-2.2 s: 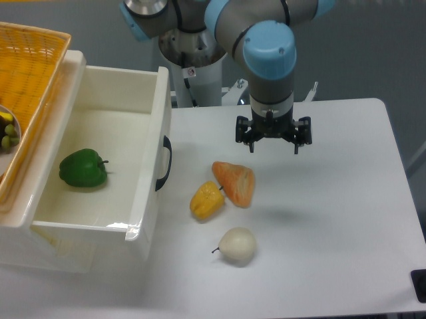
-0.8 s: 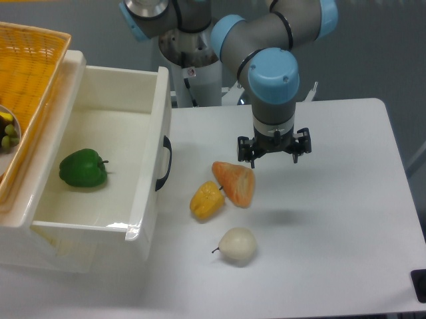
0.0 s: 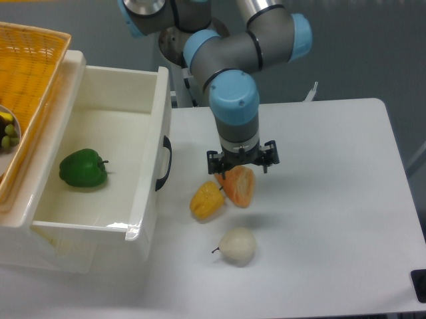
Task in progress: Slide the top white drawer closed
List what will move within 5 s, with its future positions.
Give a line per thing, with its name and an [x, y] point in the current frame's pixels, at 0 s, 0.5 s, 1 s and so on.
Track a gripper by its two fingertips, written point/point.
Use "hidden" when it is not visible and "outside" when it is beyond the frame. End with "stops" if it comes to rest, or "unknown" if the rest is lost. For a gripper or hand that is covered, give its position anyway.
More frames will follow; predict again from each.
top white drawer: [100, 158] [100, 158] [100, 158] [100, 158] [98, 158] [93, 158] [86, 159] [82, 159] [79, 159] [75, 159] [70, 158]
green bell pepper: [83, 169] [83, 169] [83, 169] [83, 169] [81, 168] [77, 168] [70, 169] [66, 169] [63, 168] [59, 167] [53, 166]
gripper: [260, 169]/[222, 174] [236, 175]/[199, 178] [229, 178]/[192, 179] [229, 181]/[193, 182] [226, 180]/[190, 181] [220, 180]/[184, 180] [213, 179]/[176, 179] [208, 179]/[171, 178] [206, 178]/[169, 177] [200, 177]/[163, 175] [194, 172]/[156, 169]

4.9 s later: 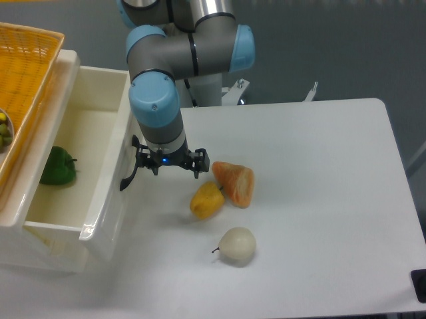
top white drawer: [71, 158] [64, 157] [57, 157] [47, 156] [38, 155] [31, 155] [26, 154] stops
green bell pepper: [53, 166] [47, 165] [39, 165] [29, 164] [24, 163] hidden hidden hidden hidden hidden hidden
gripper: [194, 172]/[157, 169] [189, 171]/[152, 168] [180, 171]/[143, 168] [169, 170]/[131, 166] [160, 168]/[123, 164] [152, 167]/[115, 163] [148, 167]/[111, 163] [146, 167]/[110, 162] [164, 169]/[126, 166] [225, 168]/[186, 165] [294, 153]/[255, 149]

